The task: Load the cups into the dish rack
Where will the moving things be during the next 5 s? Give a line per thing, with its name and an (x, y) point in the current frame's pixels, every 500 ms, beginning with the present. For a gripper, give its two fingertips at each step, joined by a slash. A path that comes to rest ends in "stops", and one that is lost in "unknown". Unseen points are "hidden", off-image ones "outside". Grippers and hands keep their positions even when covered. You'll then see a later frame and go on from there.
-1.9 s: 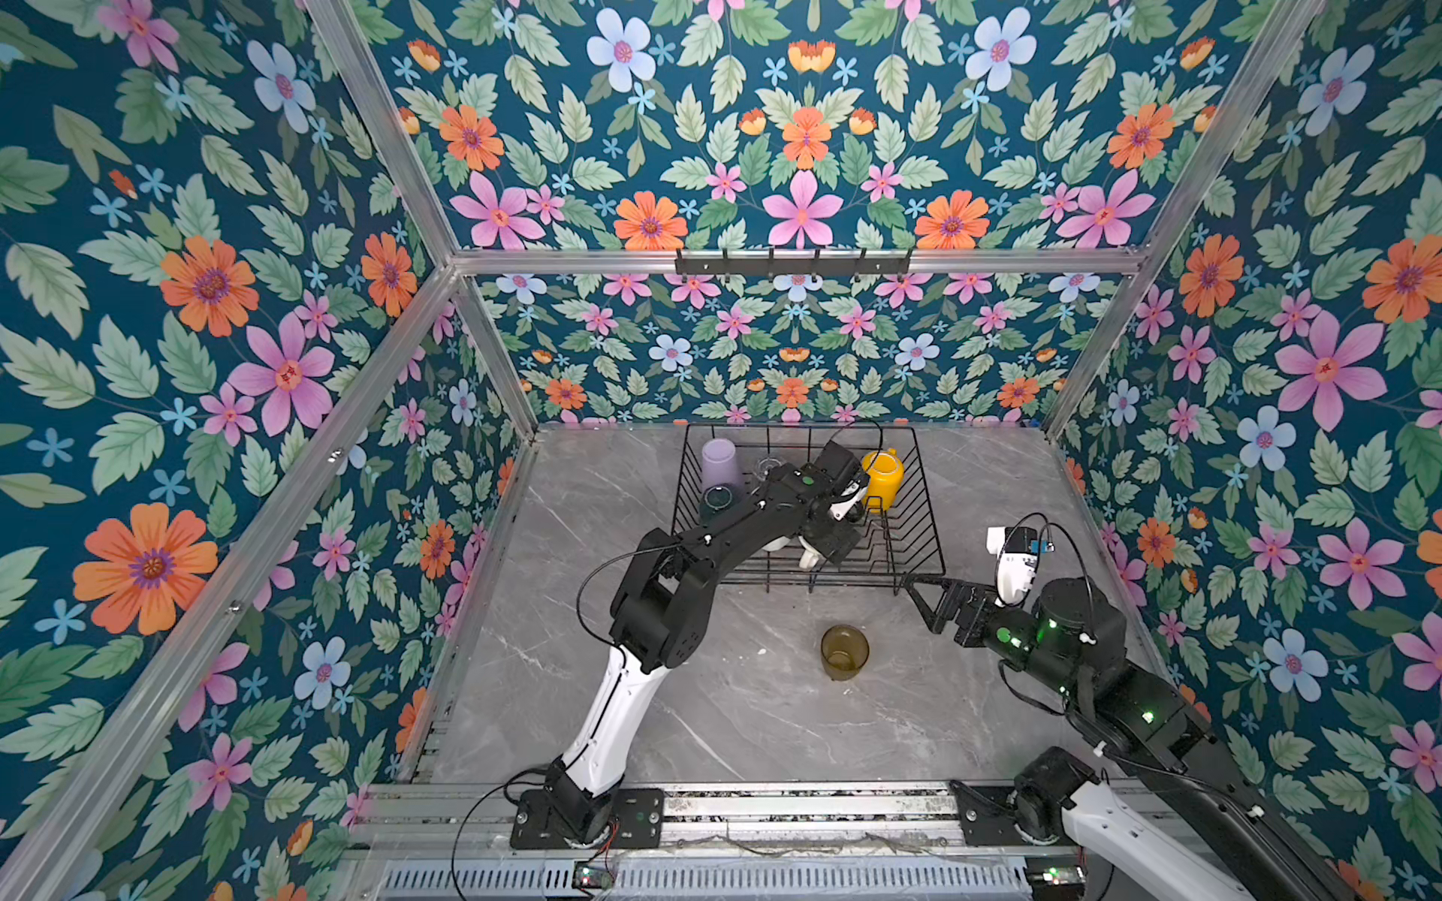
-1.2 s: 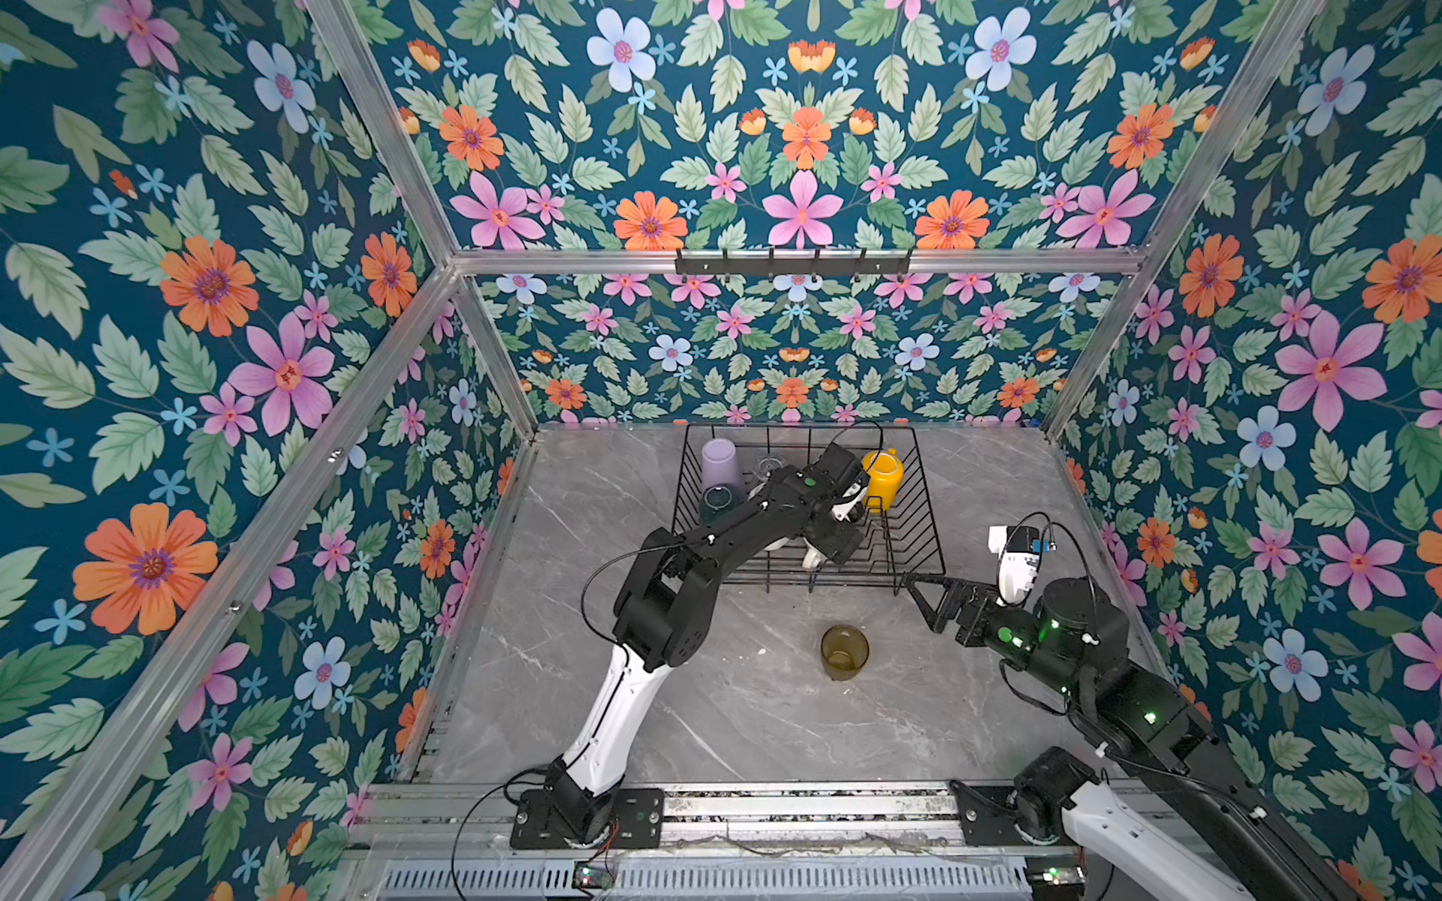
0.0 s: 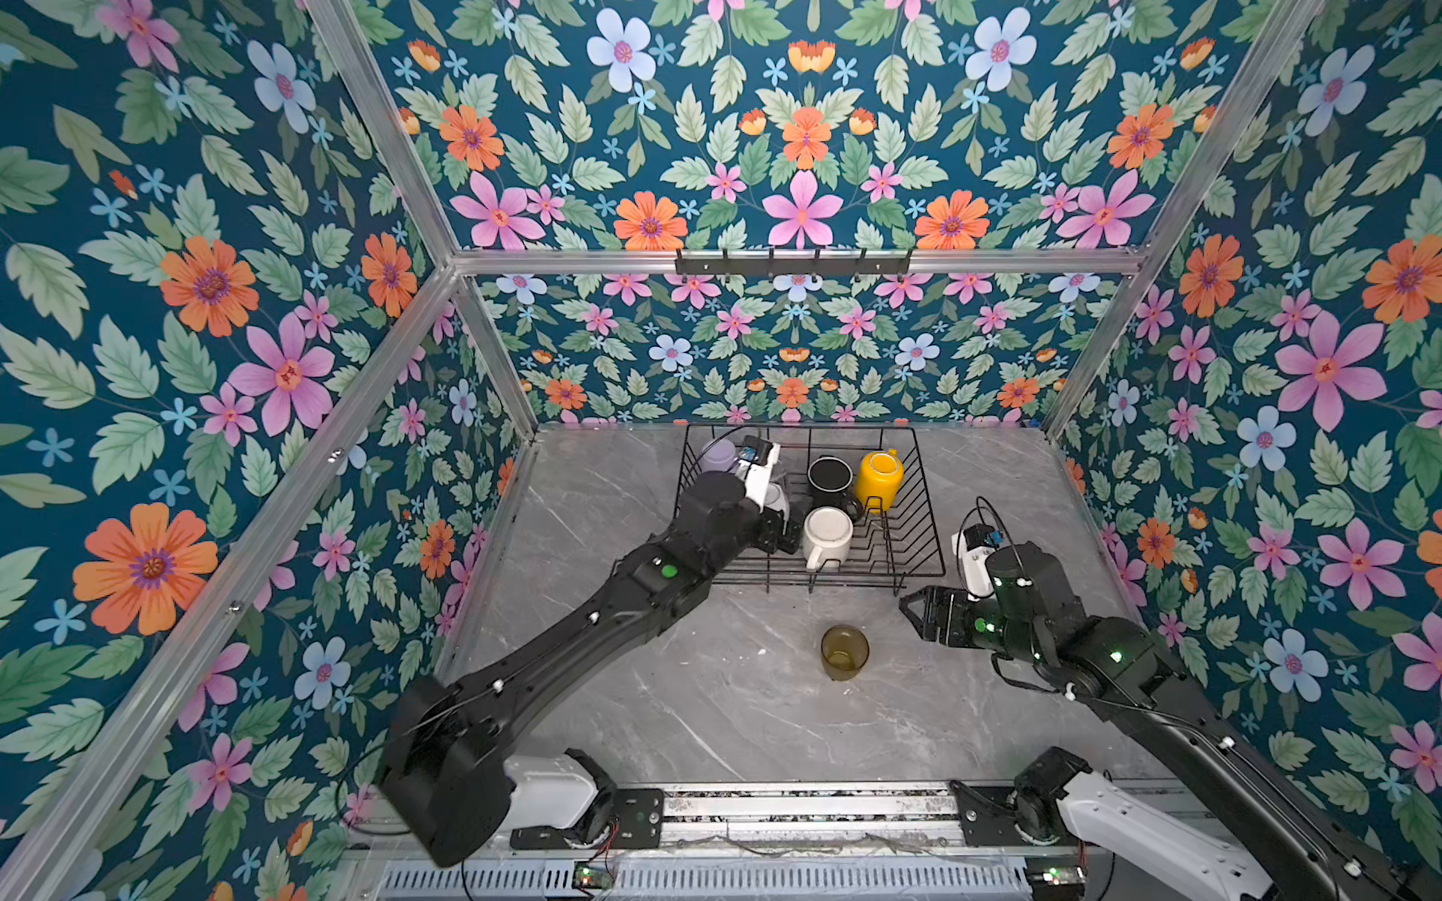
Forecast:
amber glass cup: (843, 651) (843, 651) (843, 651) (843, 651) (843, 651) (839, 658) (833, 656) (817, 632) (822, 617) stops
robot's left gripper: (752, 478)/(808, 500) (708, 519)/(762, 529) (770, 620)/(813, 634) (793, 652)/(831, 666) (810, 646)/(843, 657) (812, 650)/(832, 656) (818, 653)/(822, 655) (793, 619)/(796, 620) (815, 604)/(816, 605) stops
robot's right gripper: (900, 604)/(941, 608) (887, 624)/(930, 625) (884, 618)/(933, 620) (892, 623)/(943, 627) (903, 629)/(954, 634) (905, 633)/(957, 639) (905, 634)/(956, 639) (881, 615)/(916, 614) (854, 606)/(869, 598) (838, 606)/(844, 602) (822, 613)/(829, 610)

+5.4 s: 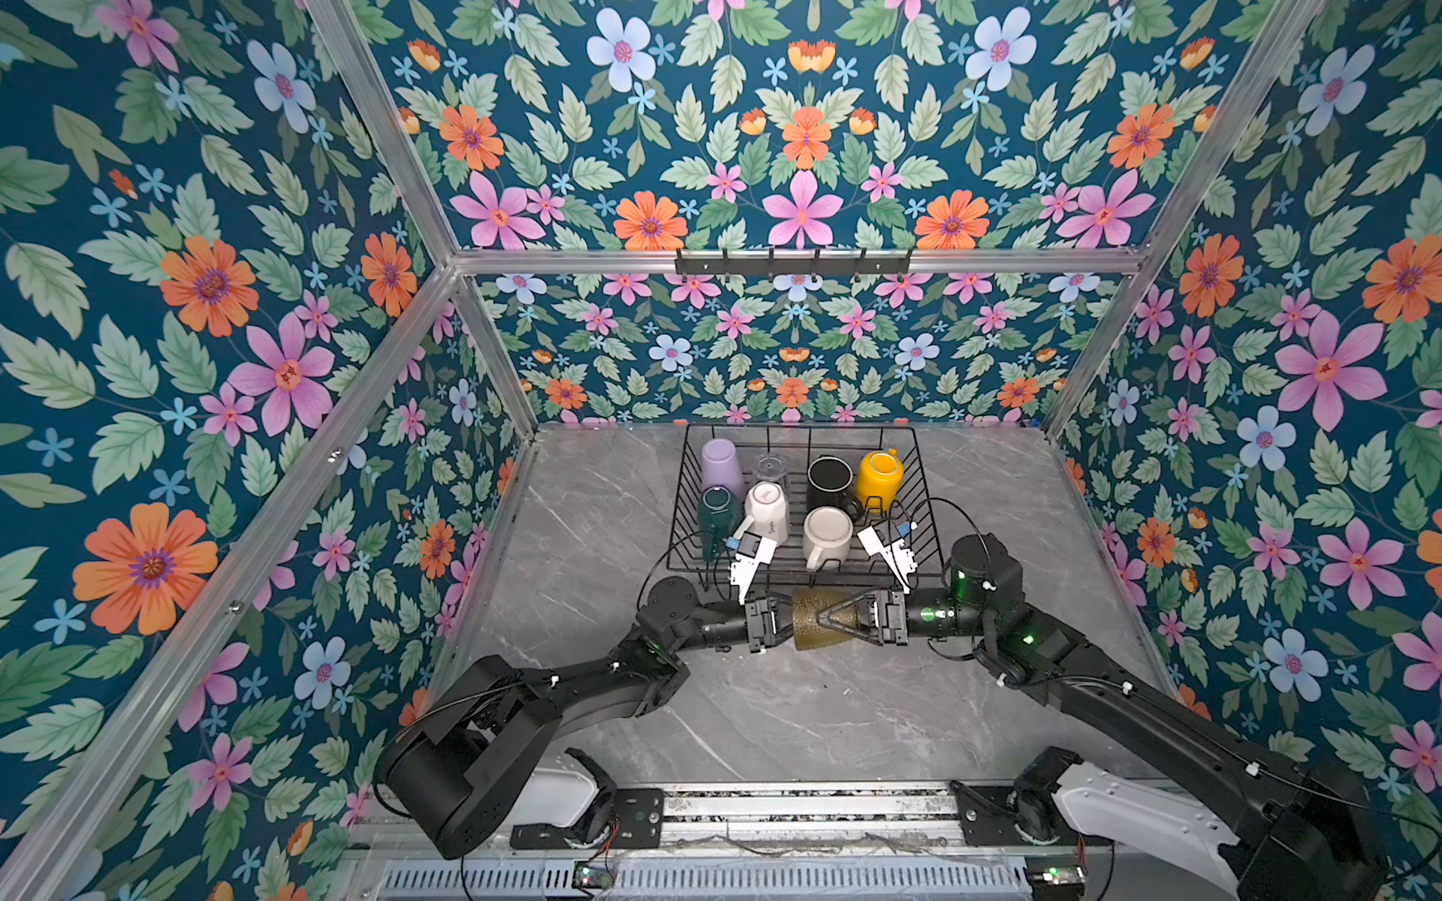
amber glass cup: (825, 617) (826, 611) (831, 601) (892, 572) (911, 542) (899, 527) (885, 534) stops
robot's left gripper: (824, 609)/(824, 610) (824, 608)/(824, 609) (817, 601)/(825, 608) (791, 586)/(812, 598) (704, 563)/(750, 573) (677, 573)/(728, 581) (671, 577)/(723, 585) (664, 579)/(717, 587) (659, 577)/(713, 584) (632, 551)/(694, 554) (564, 527)/(627, 511)
robot's right gripper: (819, 617)/(824, 614) (819, 615)/(824, 611) (828, 598)/(836, 597) (889, 570)/(905, 569) (910, 538)/(946, 535) (890, 525)/(927, 520) (872, 533)/(906, 526) (865, 547)/(898, 540) (861, 547)/(905, 539) (878, 524)/(935, 520) (941, 547)/(999, 554)

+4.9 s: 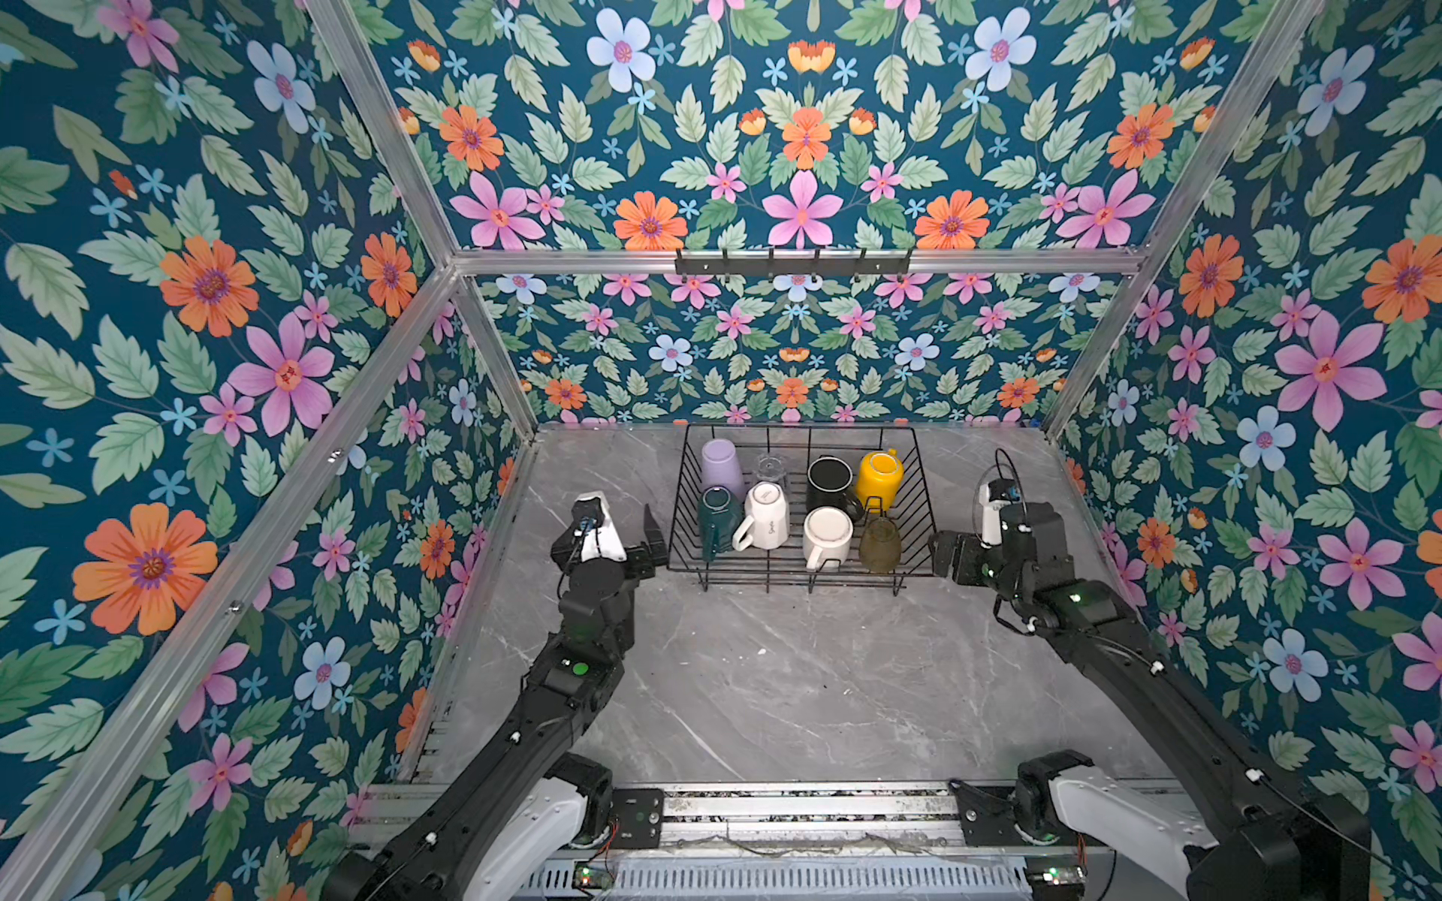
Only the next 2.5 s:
robot's left gripper: (582, 520)/(647, 508) (548, 575)/(608, 558) (551, 566)/(609, 552) (557, 549)/(614, 537) stops
robot's right gripper: (931, 541)/(988, 546) (964, 558)/(1022, 568) (962, 558)/(1018, 565) stops

